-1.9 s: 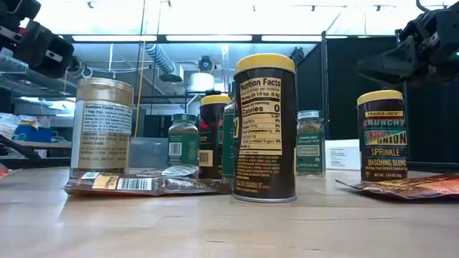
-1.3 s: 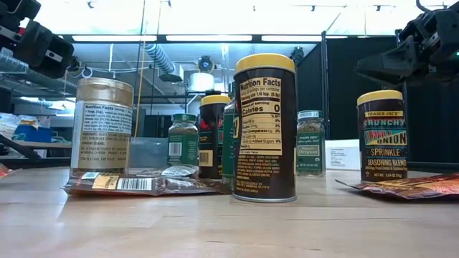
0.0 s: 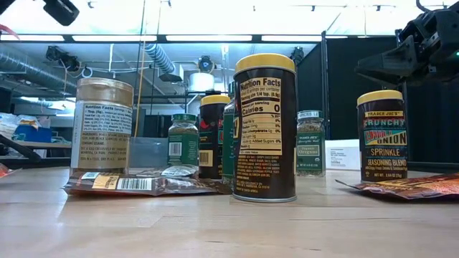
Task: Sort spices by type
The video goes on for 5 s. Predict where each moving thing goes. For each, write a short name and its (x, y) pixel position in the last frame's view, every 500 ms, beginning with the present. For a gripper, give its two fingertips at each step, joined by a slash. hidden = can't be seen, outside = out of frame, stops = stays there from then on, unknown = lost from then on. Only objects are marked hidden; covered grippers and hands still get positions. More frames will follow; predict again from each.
small spice jar with tan lid: hidden hidden hidden hidden hidden hidden hidden hidden hidden (128, 125) (124, 111)
robot's left gripper: outside outside outside (111, 6)/outside (101, 64)/(99, 52) (115, 78)/(118, 70) (112, 98)/(116, 89) (109, 116)/(112, 110) (118, 116)/(119, 114) (118, 110)/(119, 108) (126, 91)/(133, 89)

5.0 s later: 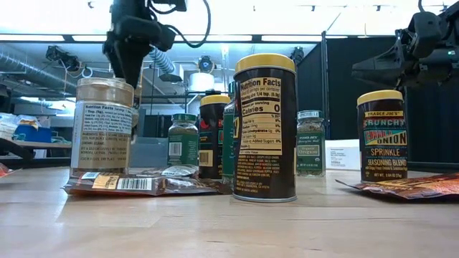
small spice jar with tan lid: (124, 111) (132, 103) (126, 113) hidden (128, 143) stops
robot's left gripper: (126, 91)/(133, 89) (127, 85)/(141, 87) (117, 104)/(133, 106) (109, 128)/(125, 130) (122, 112)/(141, 114) (132, 76)/(141, 65) (127, 37)/(125, 11) (120, 43)/(107, 21) (123, 65)/(106, 49) (130, 72)/(111, 55) (123, 95)/(101, 82)

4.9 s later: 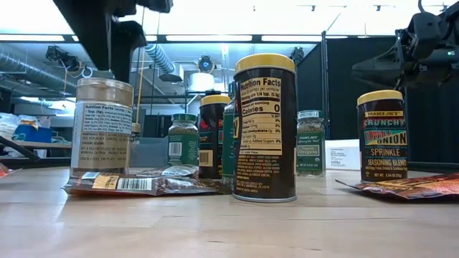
sesame seasoning jar with tan lid: (102, 131) (82, 132) (67, 155) (66, 155) (70, 155) (75, 155) (75, 155) (75, 155) (74, 155) (78, 154) (89, 153)
robot's left gripper: (125, 88)/(104, 72) (119, 102)/(100, 92) (112, 89)/(100, 81) (99, 83)/(104, 69) (54, 122)/(80, 106) (74, 129)/(88, 114) (92, 111)/(45, 95) (117, 111)/(69, 105) (115, 126)/(62, 123) (111, 158)/(53, 161) (101, 166)/(50, 169)

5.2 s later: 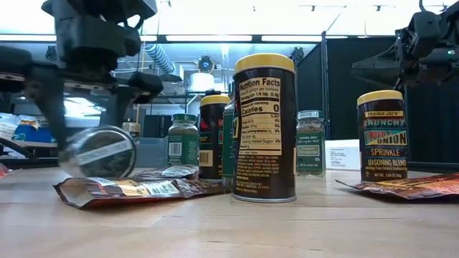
sesame seasoning jar with tan lid: (97, 153) (100, 155) (101, 155) (101, 155) (100, 155) (100, 155) (97, 143) (92, 124) (88, 104) (82, 118) (75, 140)
robot's left gripper: (113, 154)/(69, 157) (104, 136)/(80, 137) (134, 88)/(125, 83) (106, 100)/(87, 89) (123, 108)/(86, 94) (112, 129)/(66, 117) (104, 177)/(46, 178) (103, 169)/(68, 169) (85, 113)/(58, 115) (69, 118)/(35, 120) (82, 132)/(45, 136)

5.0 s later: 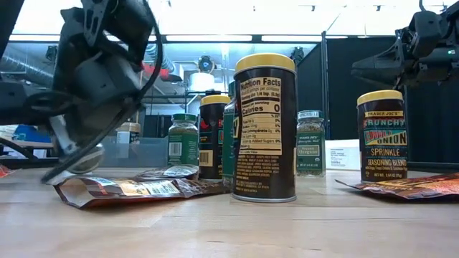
sesame seasoning jar with tan lid: (75, 140) (113, 129) (106, 127) (97, 126) (81, 134) (79, 138) (85, 138) (92, 139) (92, 139) (91, 140) (97, 139)
robot's left gripper: (82, 132)/(45, 136) (131, 116)/(101, 122) (159, 94)/(134, 103) (125, 114)/(99, 113) (110, 128)/(84, 124) (115, 125)/(82, 131) (114, 127)/(79, 132) (117, 129)/(81, 135) (120, 129)/(85, 136) (115, 138)/(78, 146) (117, 131)/(75, 137)

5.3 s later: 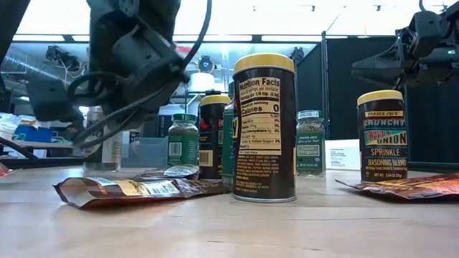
sesame seasoning jar with tan lid: (103, 139) (93, 139) (83, 139) (79, 139) stops
robot's left gripper: (124, 128)/(80, 136) (107, 133)/(59, 133) (155, 36)/(147, 35) outside outside (100, 48)/(105, 32) (71, 83)/(69, 73) (82, 94)/(74, 90) (94, 97)/(83, 93) (95, 97)/(80, 93) (93, 106)/(78, 103)
robot's right gripper: (358, 73)/(357, 79) (358, 73)/(357, 79) (358, 73)/(357, 79) (358, 63)/(357, 69) (372, 22)/(369, 31) outside/(345, 4) (308, 13)/(310, 17) (299, 34)/(301, 37) (294, 44)/(297, 46) (296, 51)/(298, 54) (296, 51)/(298, 54)

